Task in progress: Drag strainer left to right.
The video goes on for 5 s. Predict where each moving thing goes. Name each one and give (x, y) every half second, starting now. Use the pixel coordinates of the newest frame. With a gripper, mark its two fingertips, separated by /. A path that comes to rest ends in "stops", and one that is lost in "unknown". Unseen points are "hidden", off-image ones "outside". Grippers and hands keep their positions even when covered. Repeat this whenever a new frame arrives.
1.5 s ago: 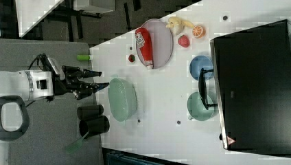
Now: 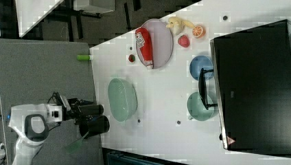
green oval strainer: (122, 99) (122, 99) (122, 99) (123, 99) (126, 99) (129, 97) (134, 99) (141, 102) (151, 101) (162, 100) (172, 99)
black robot gripper: (94, 103)/(100, 117) (109, 99)/(113, 113) (119, 96)/(122, 111) (126, 93)/(129, 110) (129, 90)/(132, 108) (132, 86)/(135, 105) (139, 89)/(140, 109) (147, 92)/(147, 112) (159, 90)/(160, 112) (172, 88)/(172, 111) (182, 86)/(182, 110)

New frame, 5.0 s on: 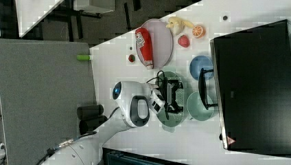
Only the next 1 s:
black robot gripper: (184, 86)/(183, 110) (163, 88)/(166, 110) (142, 90)/(148, 111)

